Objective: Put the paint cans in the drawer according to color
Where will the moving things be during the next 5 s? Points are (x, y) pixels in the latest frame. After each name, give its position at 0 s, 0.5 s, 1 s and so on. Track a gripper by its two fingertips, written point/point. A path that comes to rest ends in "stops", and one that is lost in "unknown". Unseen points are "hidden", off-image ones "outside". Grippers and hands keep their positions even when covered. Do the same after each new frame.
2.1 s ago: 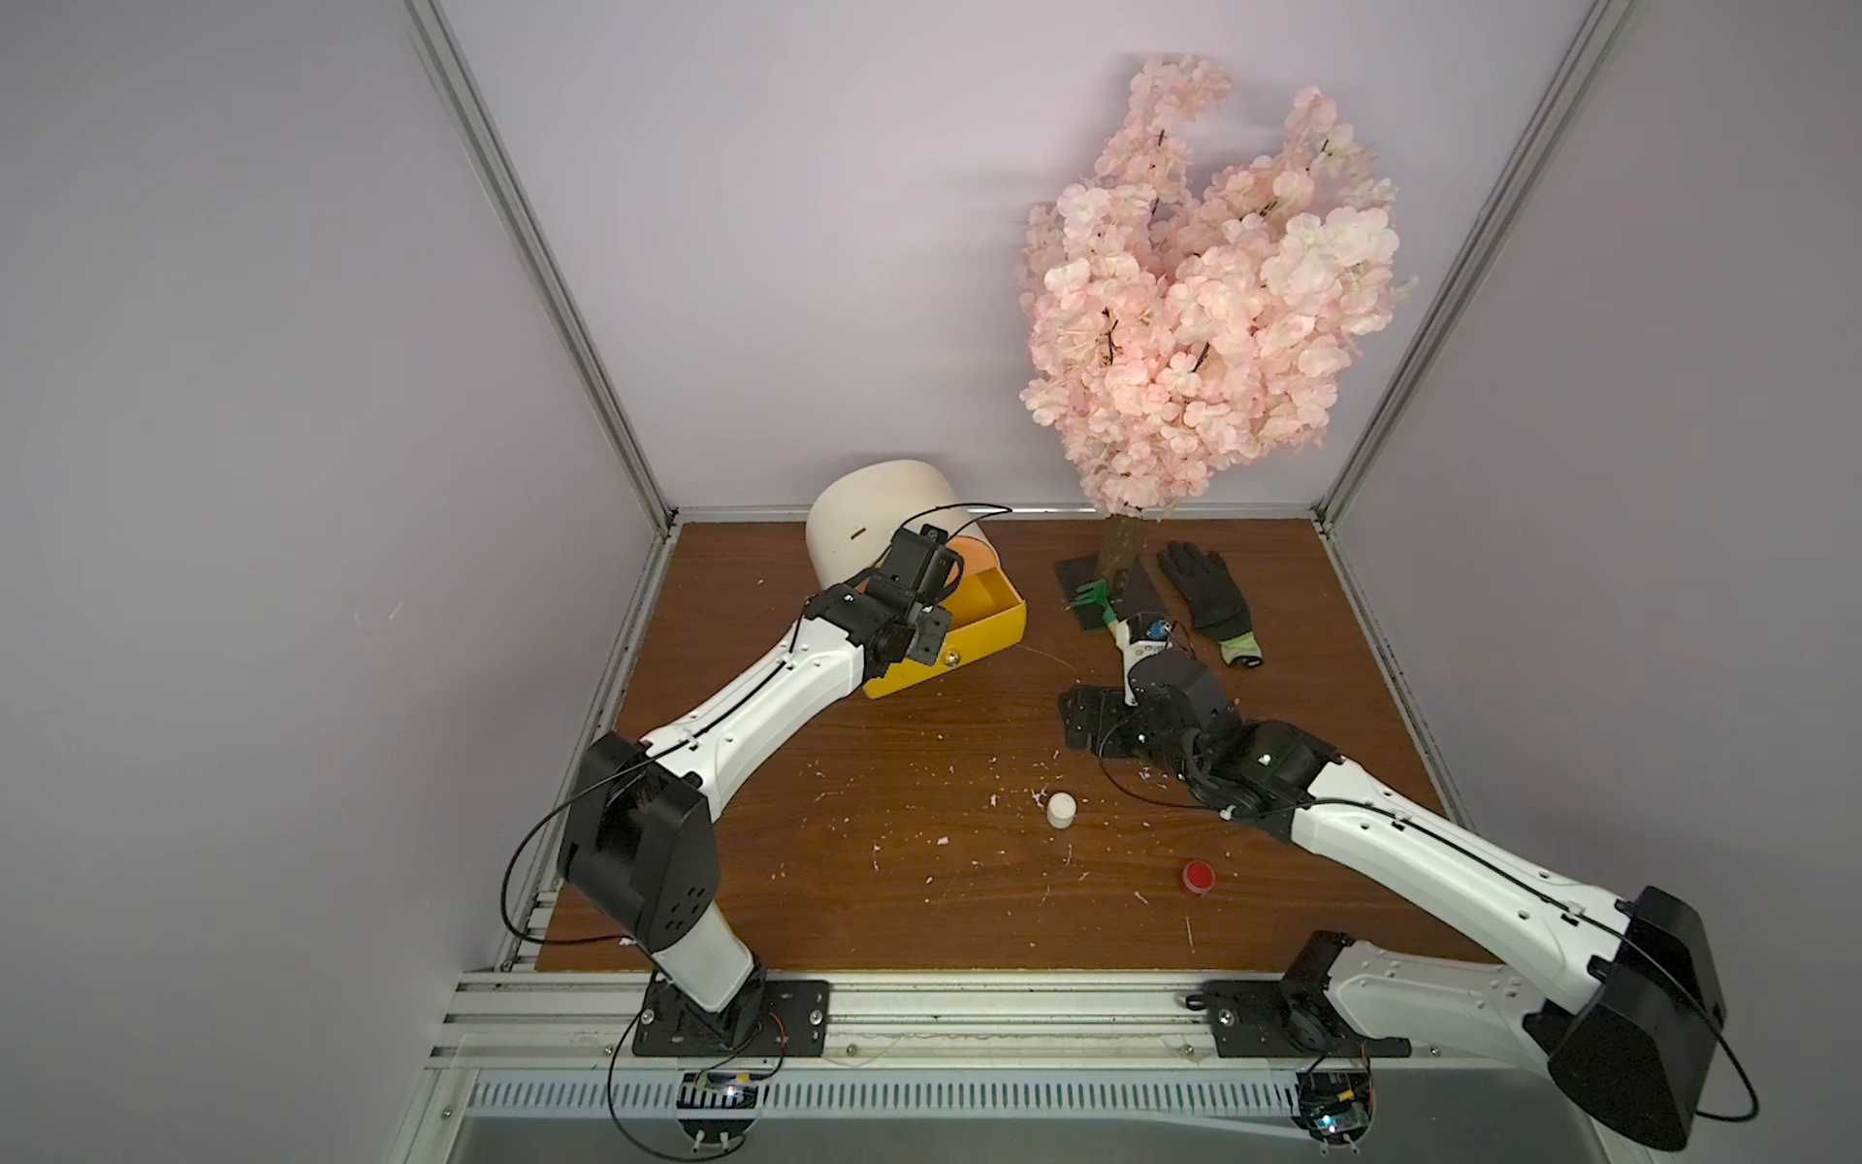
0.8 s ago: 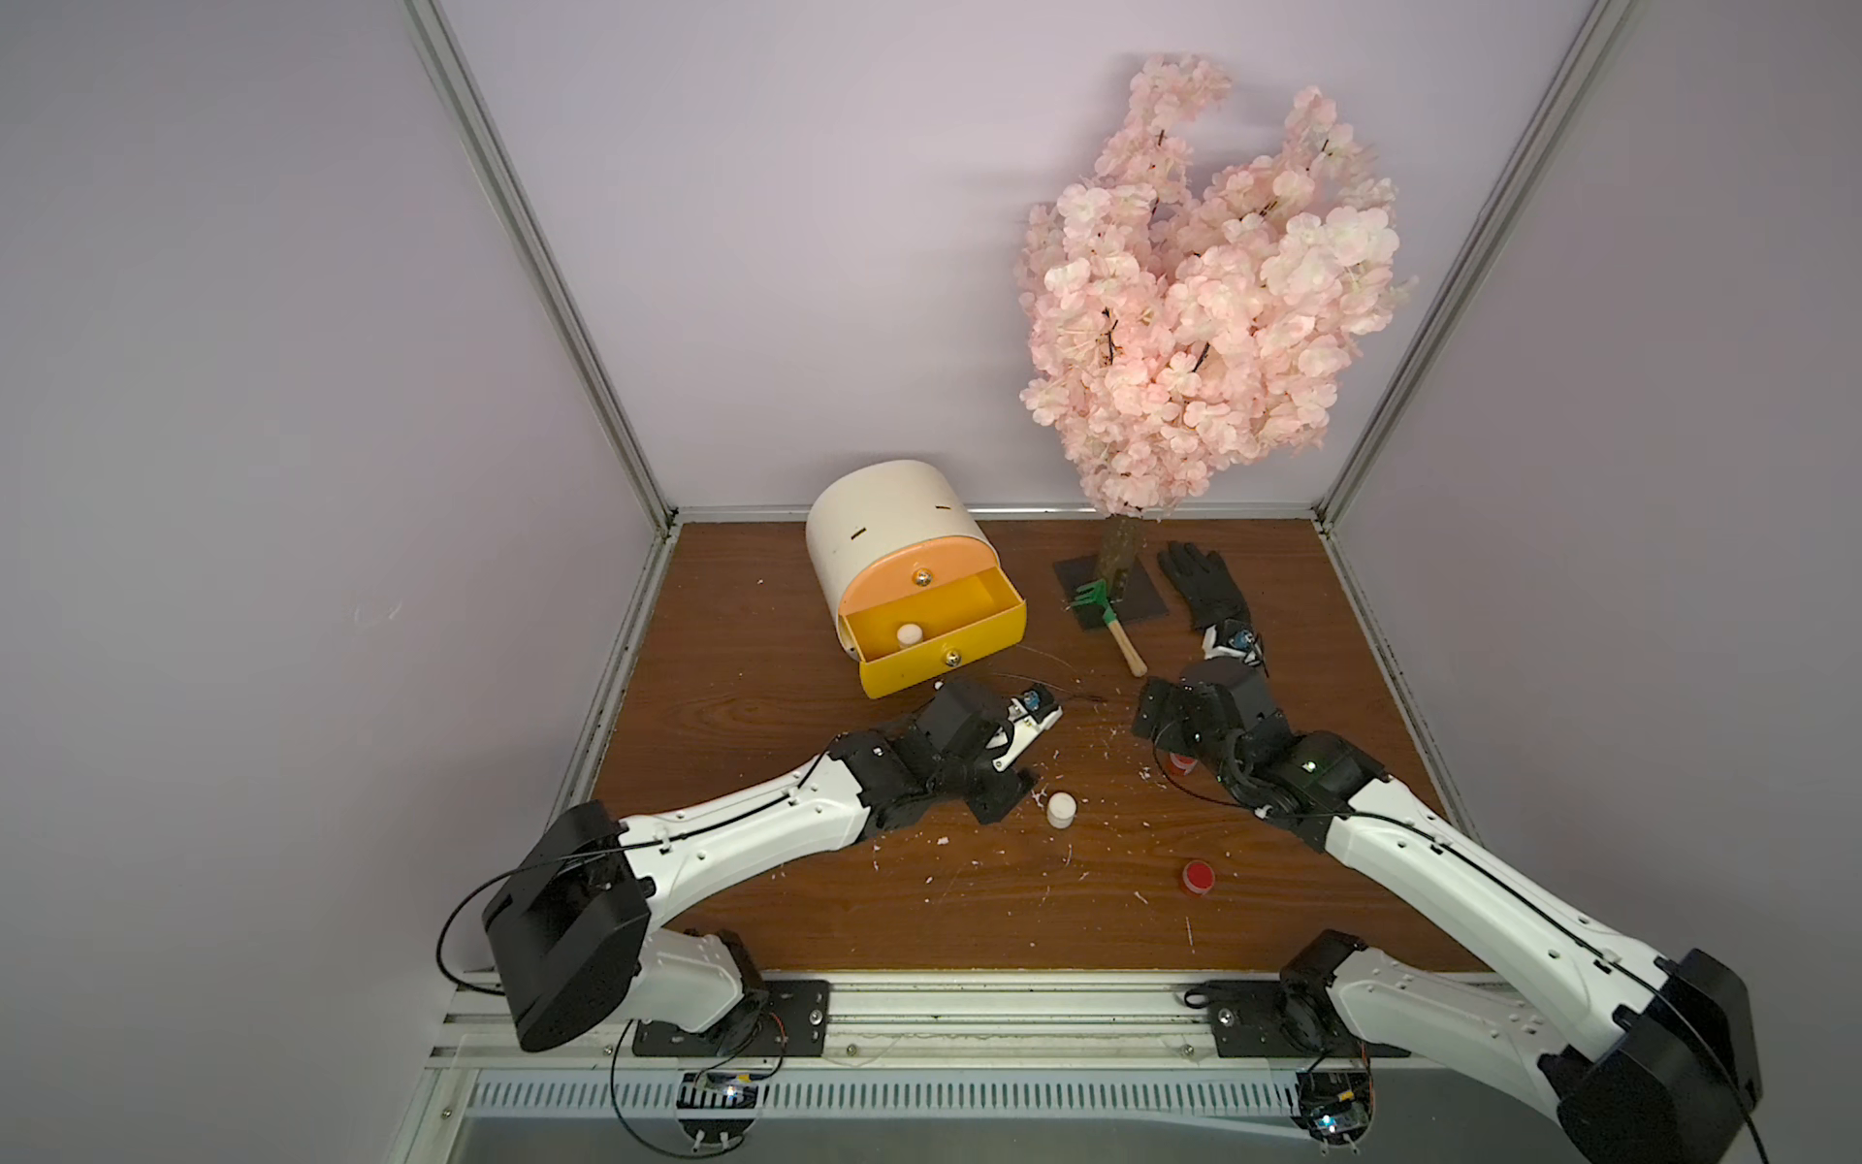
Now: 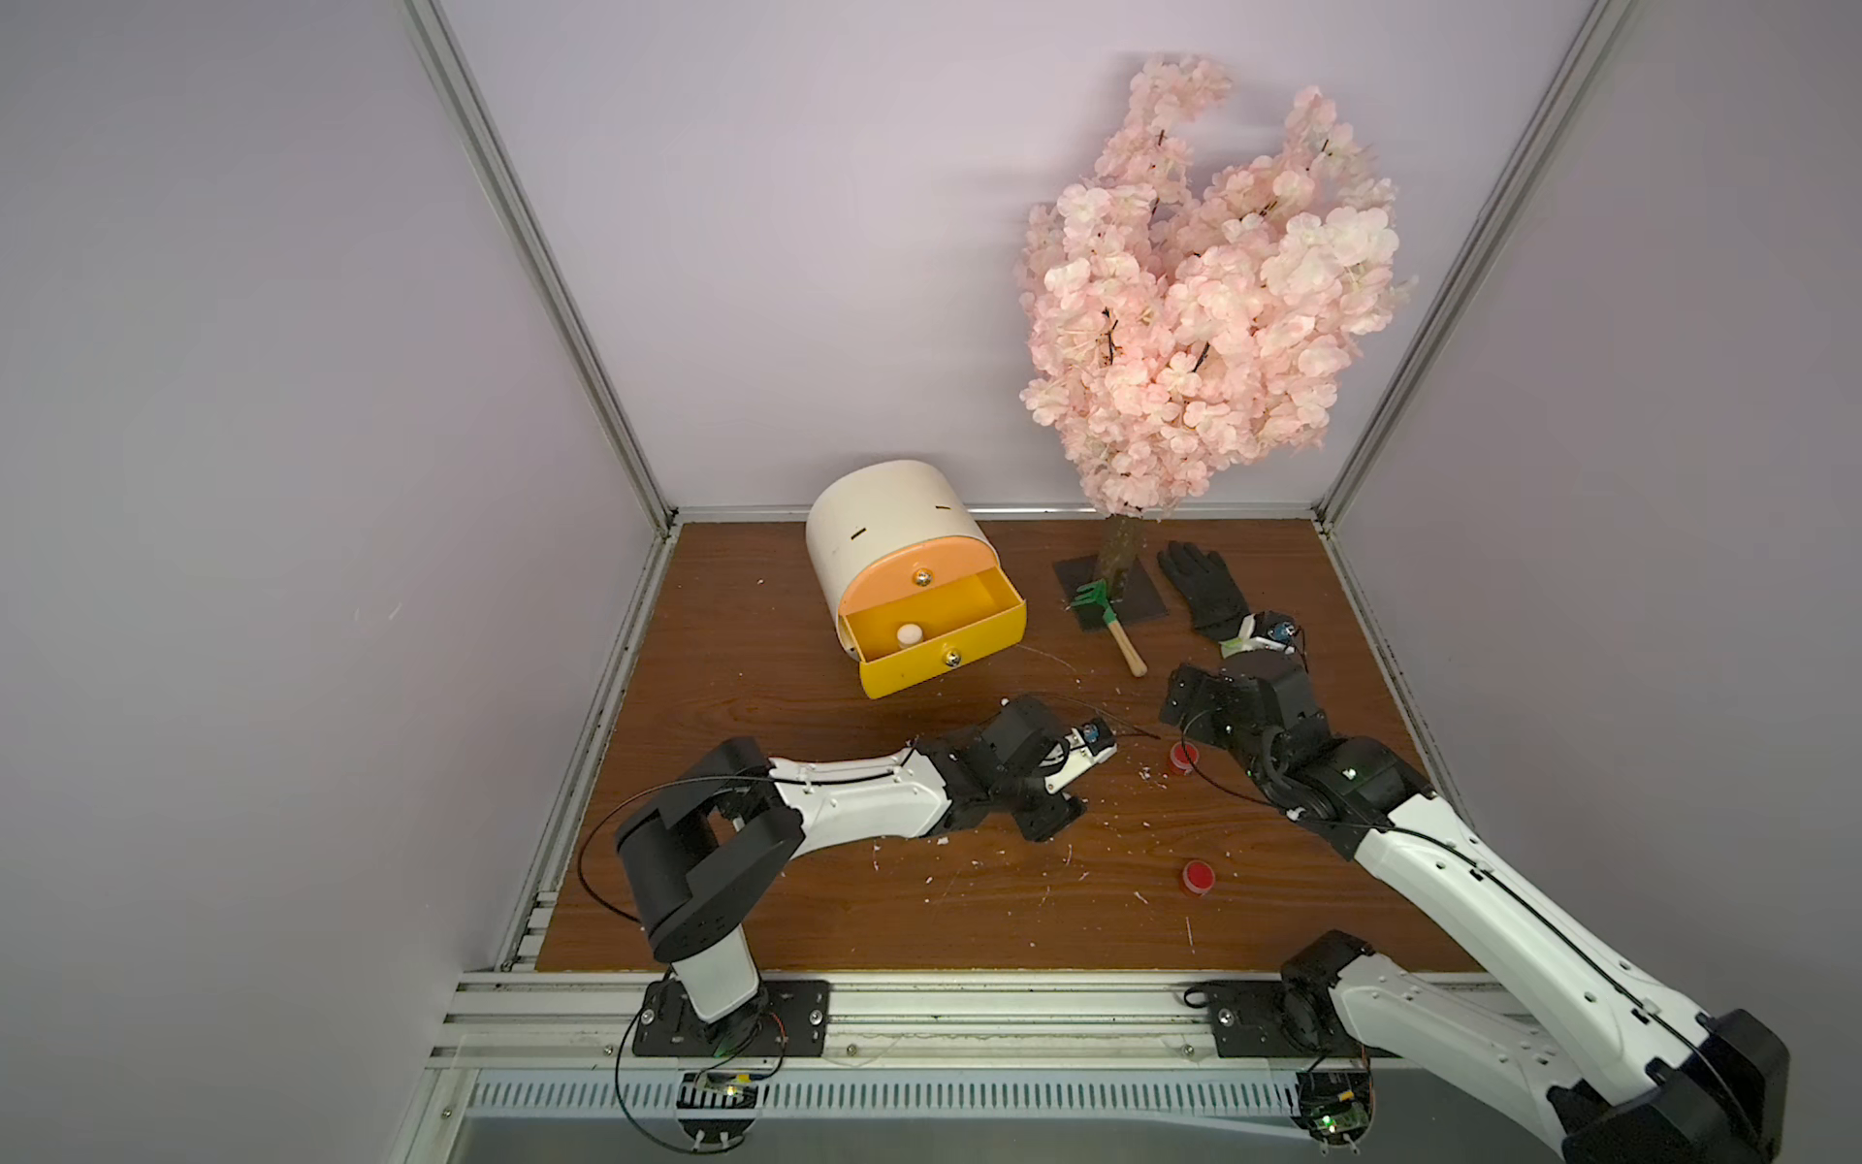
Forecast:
robot's left gripper: (1062, 770)/(1085, 812) (1059, 780)/(1079, 819) (1051, 792)/(1062, 812) (1013, 653)/(1031, 668) (955, 577)/(976, 588) (954, 596)/(974, 607) (949, 592)/(975, 606) (947, 590)/(978, 606) (922, 531)/(946, 538) (881, 516)/(898, 519) (881, 526)/(896, 528)
robot's right gripper: (1167, 667)/(1235, 688) (1167, 667)/(1235, 688) (1164, 667)/(1232, 687) (1082, 688)/(1141, 693) (1004, 677)/(1055, 675) (982, 671)/(1032, 667) (981, 672)/(1032, 668) (981, 672)/(1032, 668) (950, 689)/(994, 682) (918, 662)/(957, 655) (902, 633)/(936, 629)

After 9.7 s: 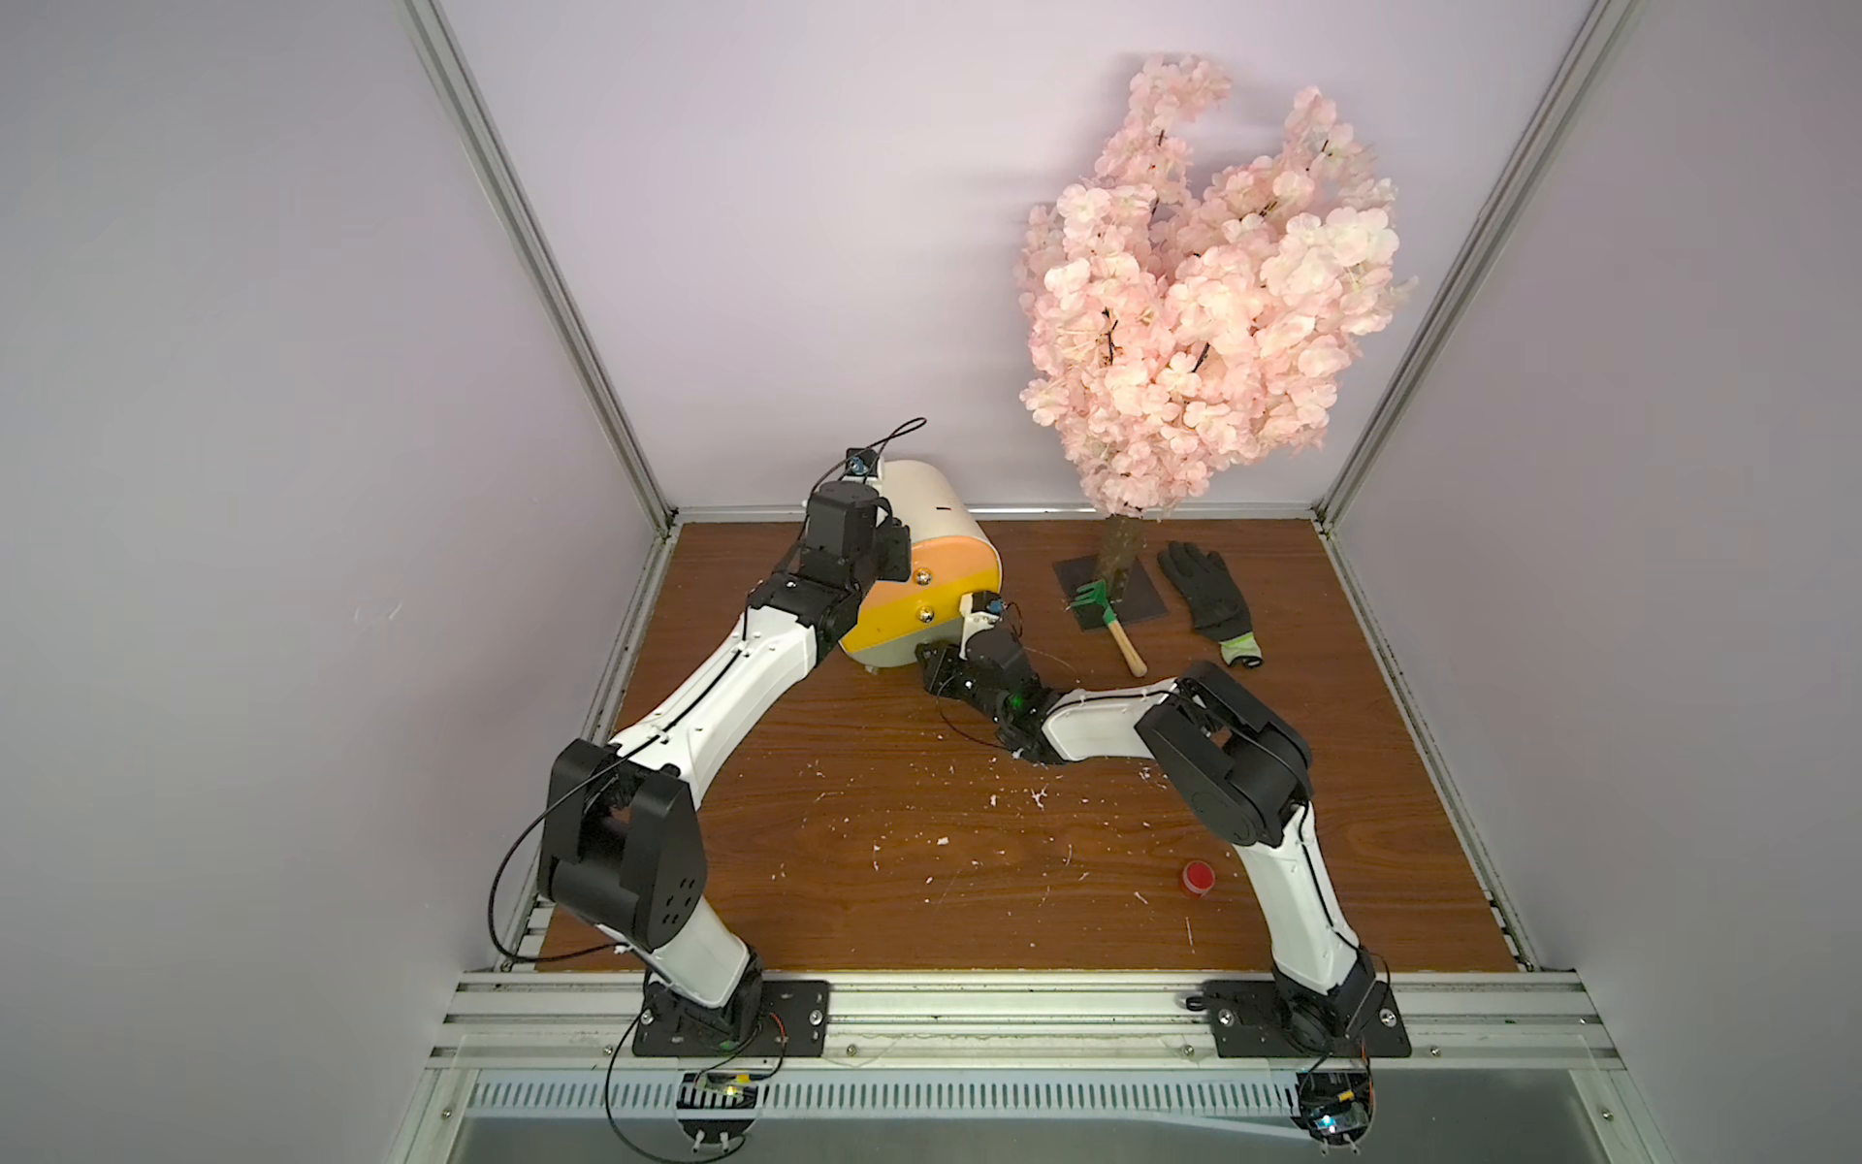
robot's left gripper: (882, 528)/(897, 530) (883, 527)/(899, 528) (883, 523)/(907, 526) (892, 542)/(938, 572) (887, 537)/(931, 567) (884, 535)/(929, 564) (883, 536)/(927, 564) (866, 568)/(916, 587) (837, 628)/(893, 636) (822, 649)/(880, 655) (817, 649)/(877, 655)
robot's right gripper: (914, 641)/(925, 643) (926, 652)/(937, 654) (930, 660)/(940, 662) (927, 659)/(938, 661) (932, 662)/(942, 664) (943, 682)/(953, 684) (940, 692)/(961, 697) (1008, 696)/(1066, 713) (1143, 721)/(1203, 740) (1149, 736)/(1194, 747) (1157, 736)/(1182, 741)

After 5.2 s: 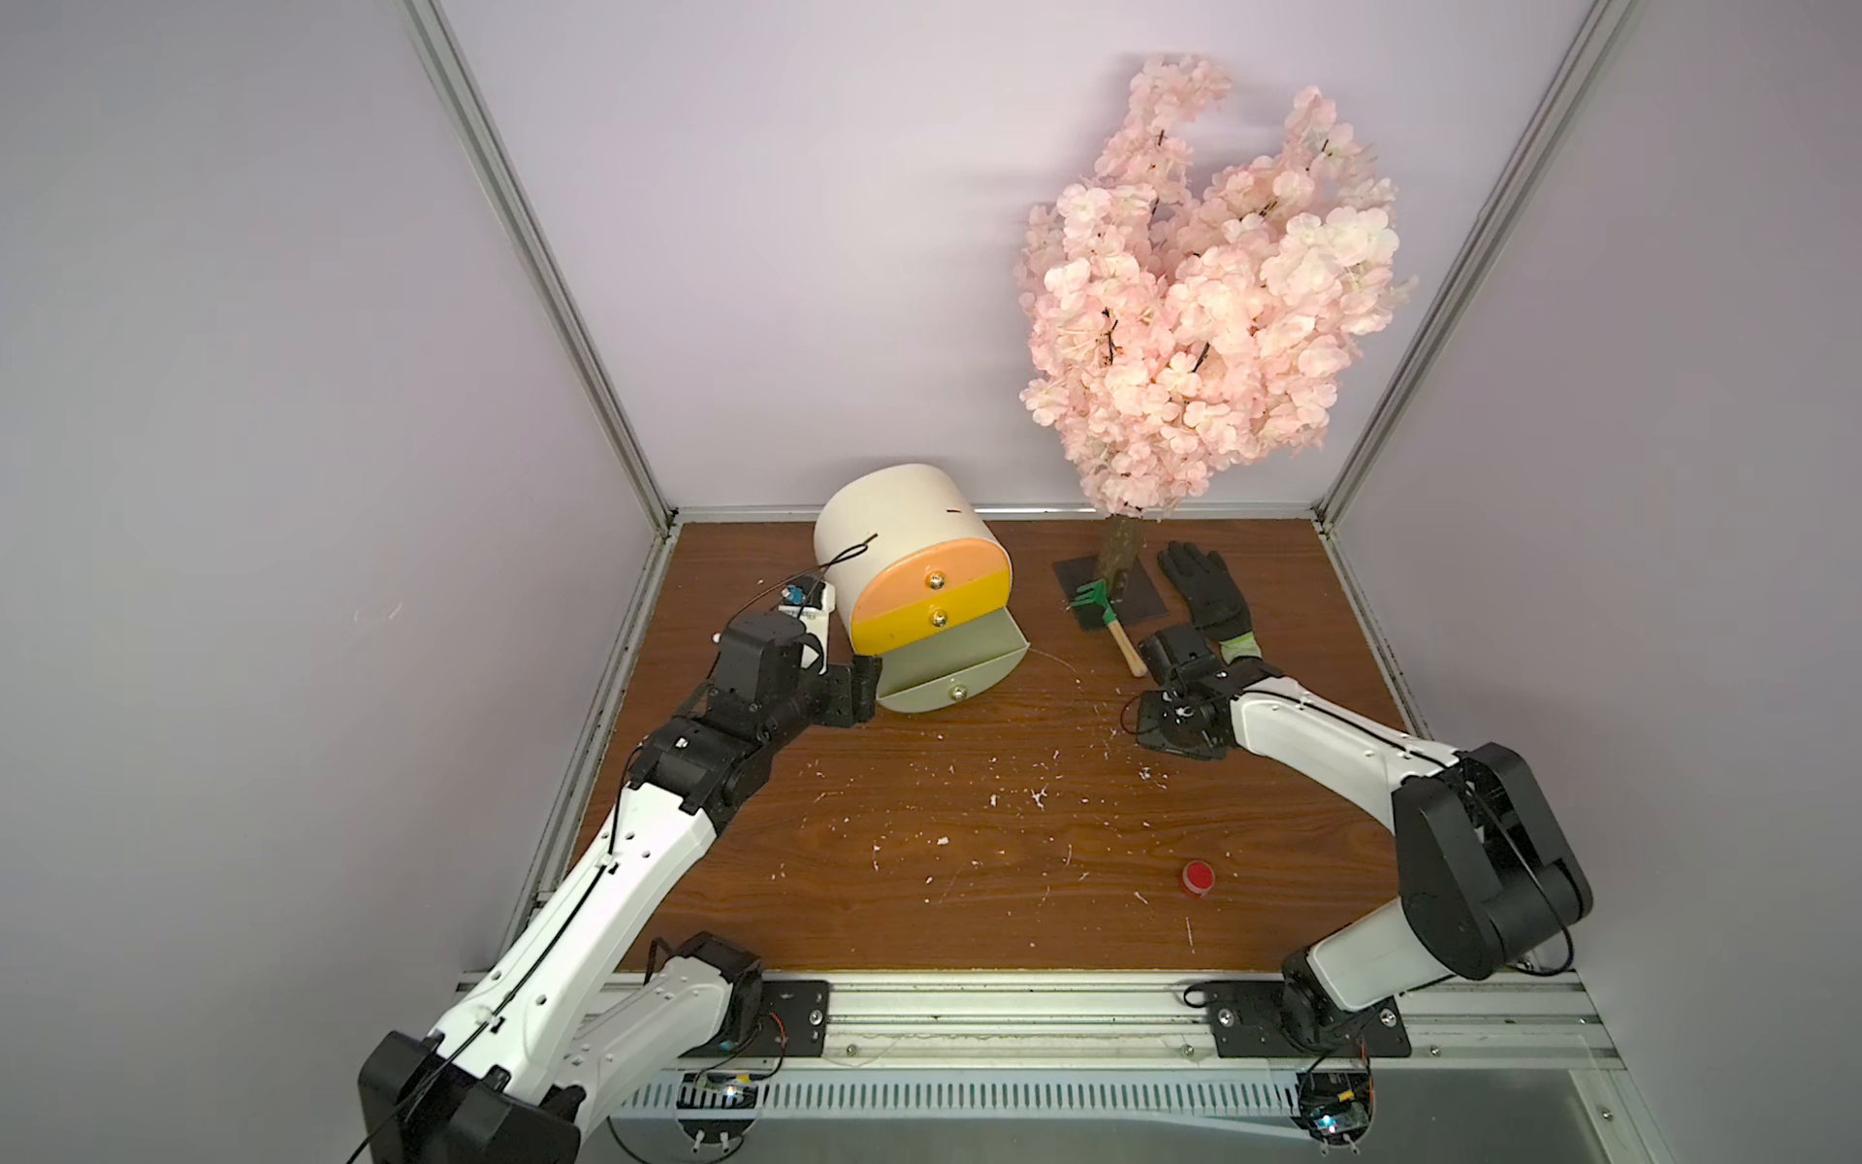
robot's left gripper: (818, 656)/(877, 661) (806, 663)/(865, 665) (798, 666)/(858, 668) (796, 667)/(857, 668) (793, 664)/(853, 668) (837, 658)/(891, 678) (854, 679)/(916, 713) (853, 679)/(916, 713) (847, 677)/(911, 709) (842, 675)/(907, 706) (805, 676)/(879, 691)
robot's right gripper: (1147, 716)/(1171, 721) (1017, 618)/(1042, 617) (956, 634)/(979, 631) (946, 636)/(977, 631) (942, 634)/(979, 630) (1039, 722)/(1098, 730) (1141, 809)/(1193, 839) (1172, 834)/(1208, 865) (1167, 847)/(1200, 879) (1170, 847)/(1192, 868) (1097, 749)/(1122, 759)

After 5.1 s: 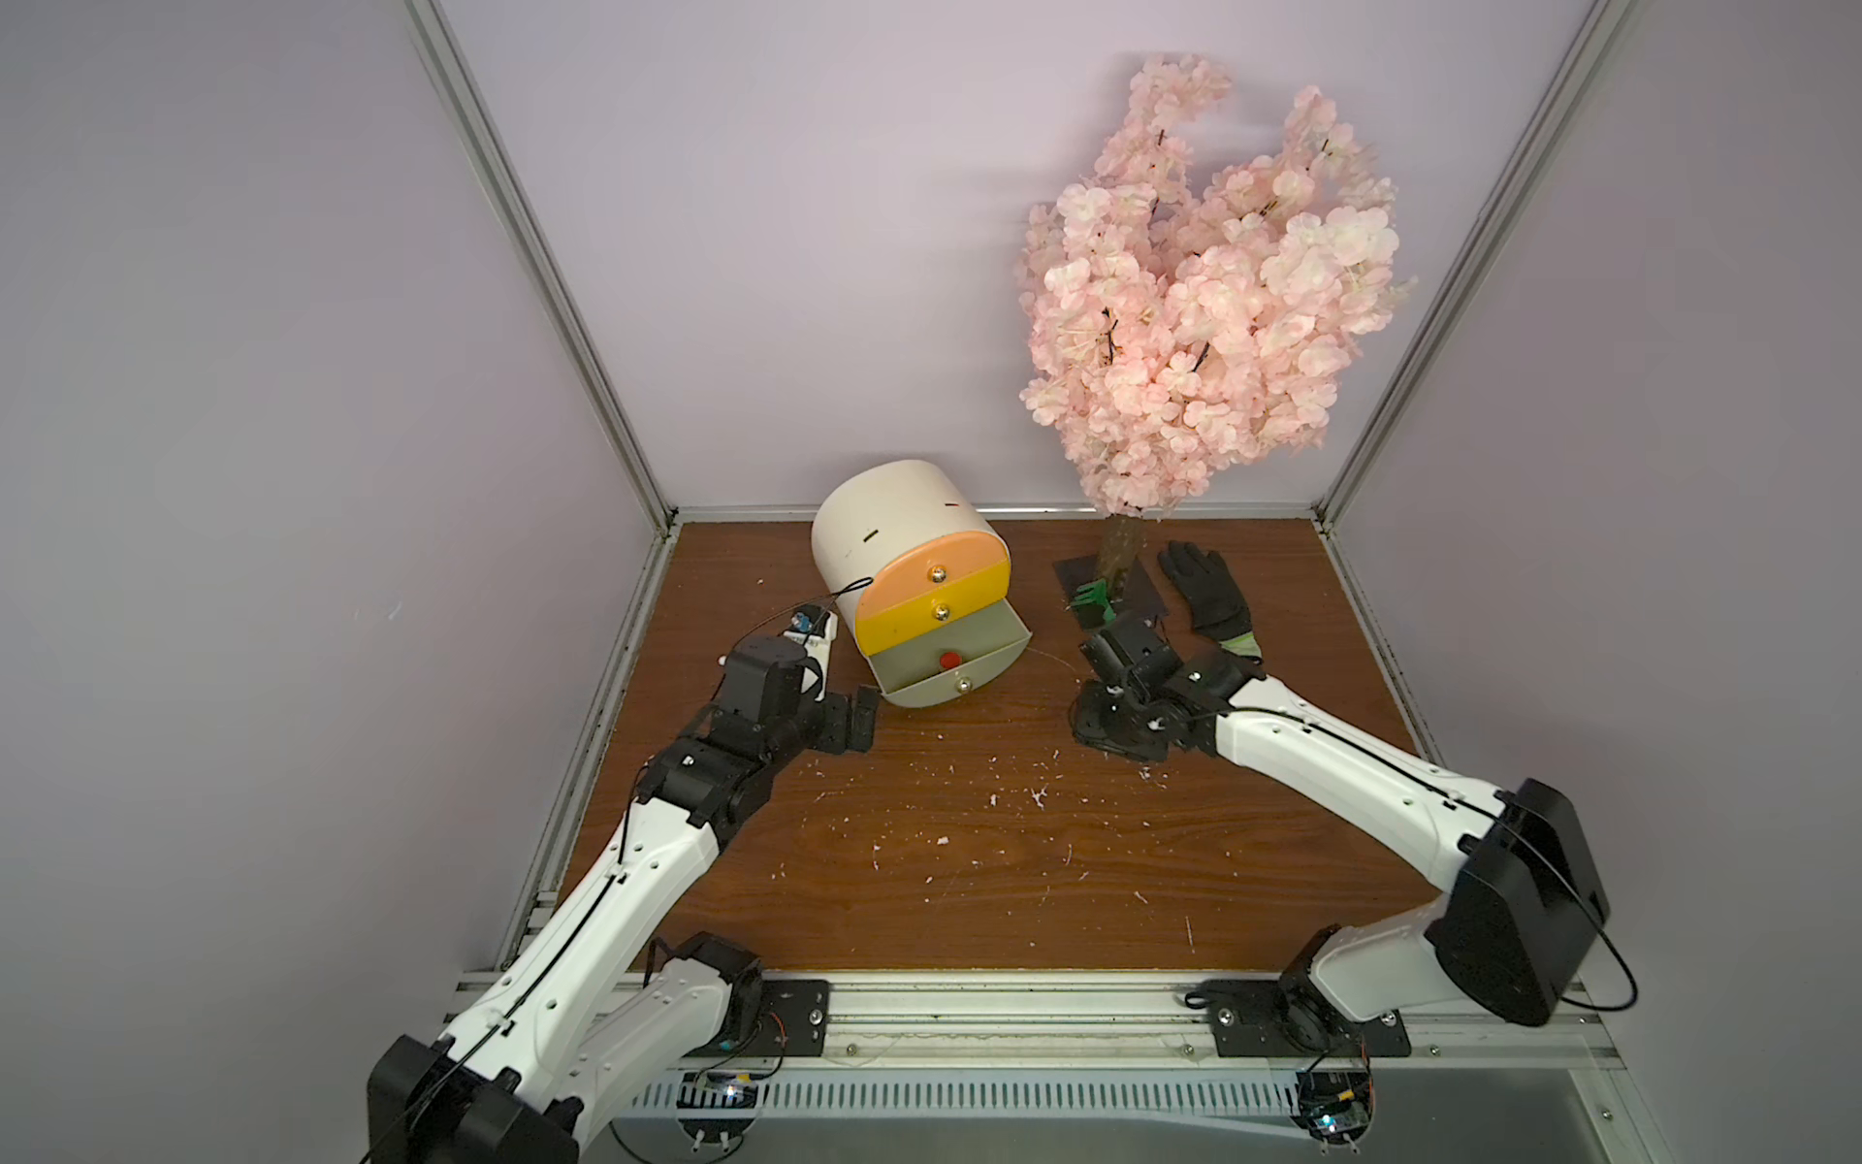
robot's left gripper: (800, 678)/(874, 691) (793, 680)/(869, 689) (785, 680)/(862, 688) (781, 679)/(858, 688) (780, 680)/(858, 688) (779, 680)/(857, 688) (822, 589)/(870, 592) (870, 504)/(886, 505) (887, 511)/(904, 513) stops
robot's right gripper: (1073, 717)/(1097, 724) (990, 624)/(1014, 626) (945, 603)/(968, 606) (924, 639)/(946, 644) (917, 629)/(941, 638) (912, 626)/(938, 635) (941, 659)/(972, 665) (957, 712)/(981, 711) (956, 678)/(979, 678) (949, 677)/(972, 677) (928, 660)/(951, 658)

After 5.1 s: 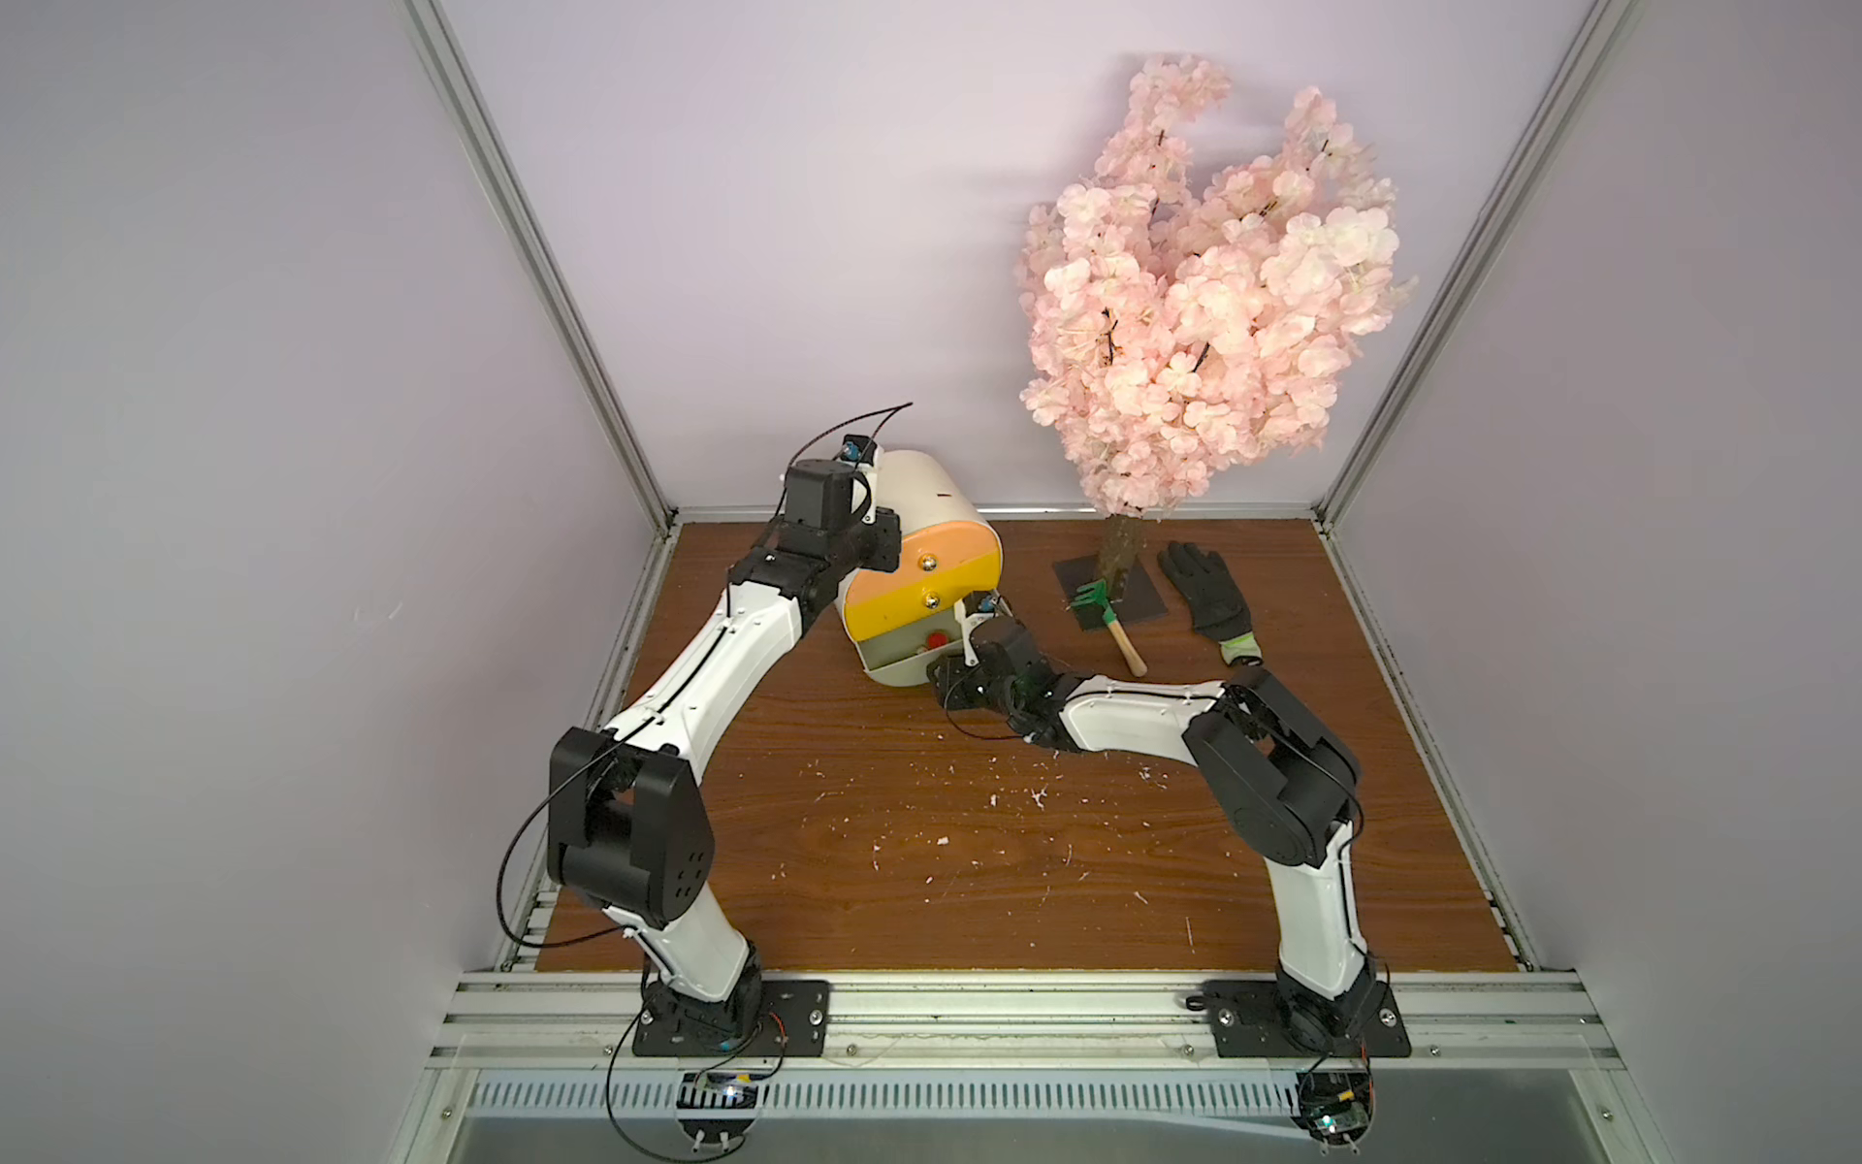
robot's left gripper: (883, 520)/(900, 522) (868, 510)/(900, 512) (874, 478)/(898, 478) (892, 489)/(913, 491) (893, 493)/(914, 494) (895, 493)/(916, 495) (894, 485)/(917, 486) (859, 491)/(902, 490) (787, 587)/(859, 592) (728, 690)/(803, 689) (715, 687)/(787, 682)
robot's right gripper: (925, 658)/(947, 656) (924, 653)/(946, 651) (924, 652)/(946, 651) (921, 641)/(943, 639) (914, 624)/(937, 621) (911, 620)/(935, 616) (934, 646)/(962, 641) (1016, 633)/(1076, 620) (1161, 613)/(1237, 620) (1198, 642)/(1280, 650) (1214, 655)/(1290, 664)

